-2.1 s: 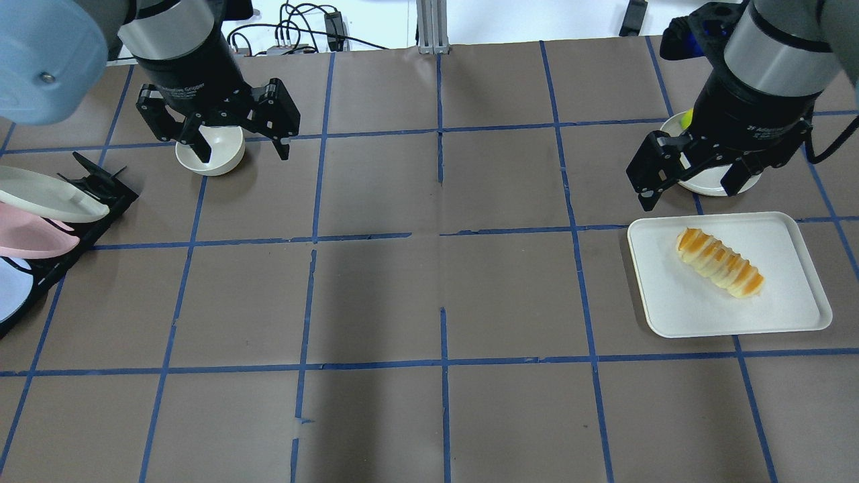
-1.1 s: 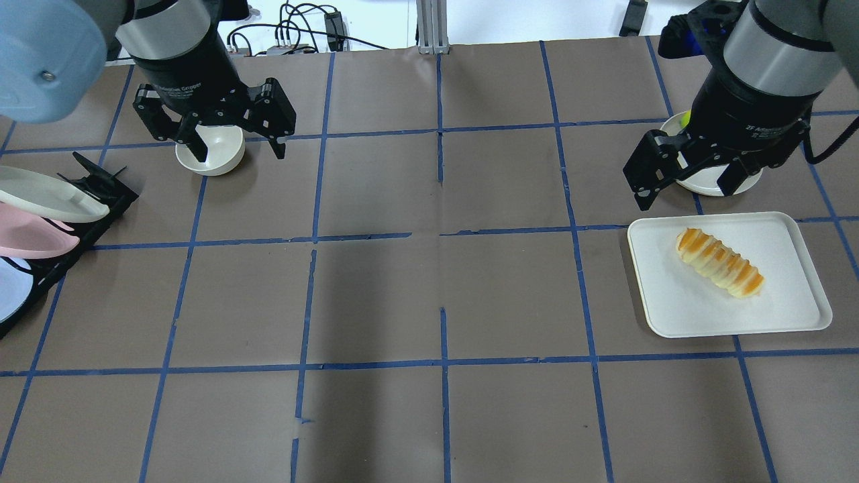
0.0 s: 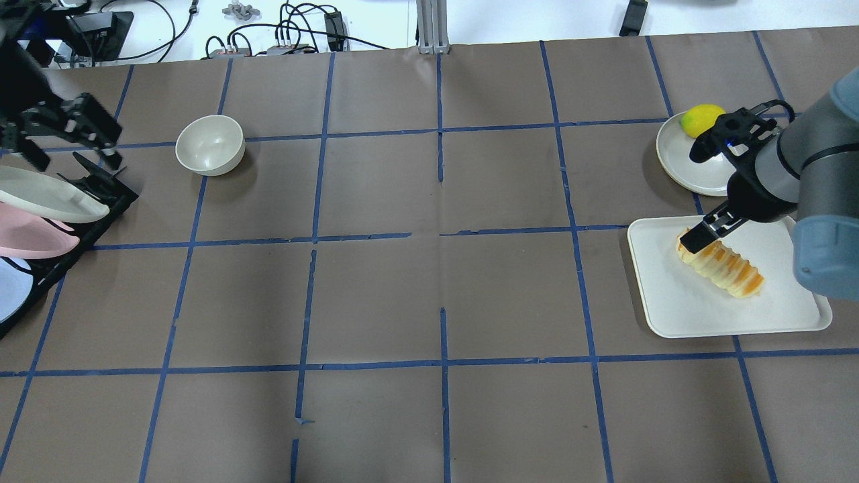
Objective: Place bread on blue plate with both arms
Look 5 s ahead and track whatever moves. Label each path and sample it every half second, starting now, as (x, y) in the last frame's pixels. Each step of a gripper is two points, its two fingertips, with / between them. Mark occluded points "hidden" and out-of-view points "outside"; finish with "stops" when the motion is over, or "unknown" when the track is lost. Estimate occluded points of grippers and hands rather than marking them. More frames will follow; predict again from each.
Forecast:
golden bread roll: (721, 263) (721, 263) (721, 263) (720, 265) (730, 264) (757, 250) (746, 237) (703, 235) (671, 246) (670, 255) (674, 257)
robot's left gripper: (54, 168)/(121, 166) outside outside outside outside outside outside outside stops
robot's right gripper: (688, 242)/(734, 211) (697, 258)/(728, 224) (701, 258)/(728, 223) (694, 267)/(719, 233) (700, 262)/(710, 251) (734, 237)/(739, 232) (736, 215)/(741, 213) (653, 208)/(661, 206) (636, 217)/(644, 215) (635, 228)/(643, 225) (638, 228)/(646, 225)

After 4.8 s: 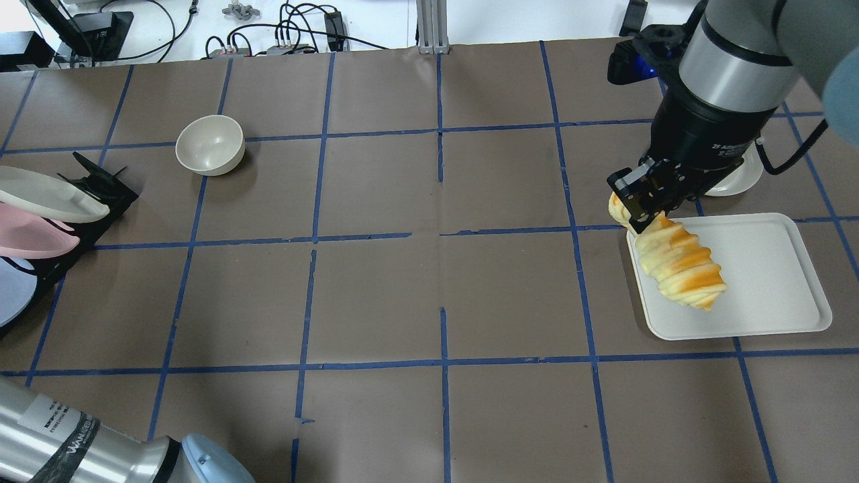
golden bread roll: (672, 256) (676, 259) (678, 262) (678, 263) (678, 264) (678, 264) (678, 264) (677, 265) (676, 266) (653, 257) (567, 224)
blue plate: (8, 288) (8, 288) (8, 288) hidden hidden hidden (82, 250) (200, 235) (374, 213) (419, 213) (431, 217)
robot's left gripper: outside outside outside outside outside outside outside (190, 198)/(192, 198) (321, 201)/(324, 200) (367, 204)/(369, 204) (379, 201)/(385, 199)
robot's right gripper: (638, 228)/(646, 225) (641, 231)/(649, 229) (643, 233)/(651, 231) (643, 234)/(651, 231) (642, 235)/(650, 233) (643, 237)/(650, 234) (643, 237)/(650, 234) (643, 237)/(650, 234) (643, 237)/(650, 234) (629, 230)/(637, 228) (545, 202)/(551, 200)

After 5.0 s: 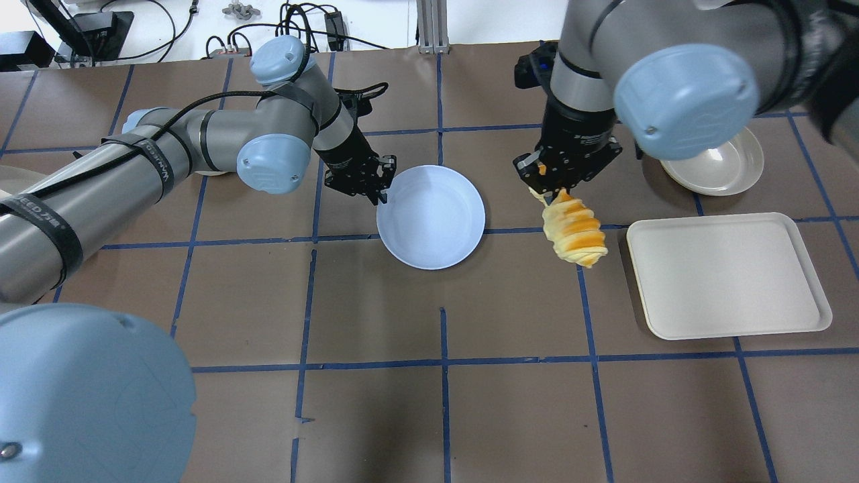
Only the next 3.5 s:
golden bread roll: (572, 224) (521, 218) (482, 214) (468, 214) (454, 213) stops
robot's left gripper: (379, 201)/(383, 200) (359, 192)/(390, 184) (284, 175)/(334, 171) (233, 156)/(291, 164) (211, 135)/(276, 143) stops
robot's right gripper: (552, 203)/(559, 201) (503, 199)/(508, 197) (466, 194)/(472, 192) (447, 197)/(472, 189) (446, 183)/(494, 165) (535, 165)/(591, 144) (633, 183)/(708, 165) (643, 194)/(721, 176)

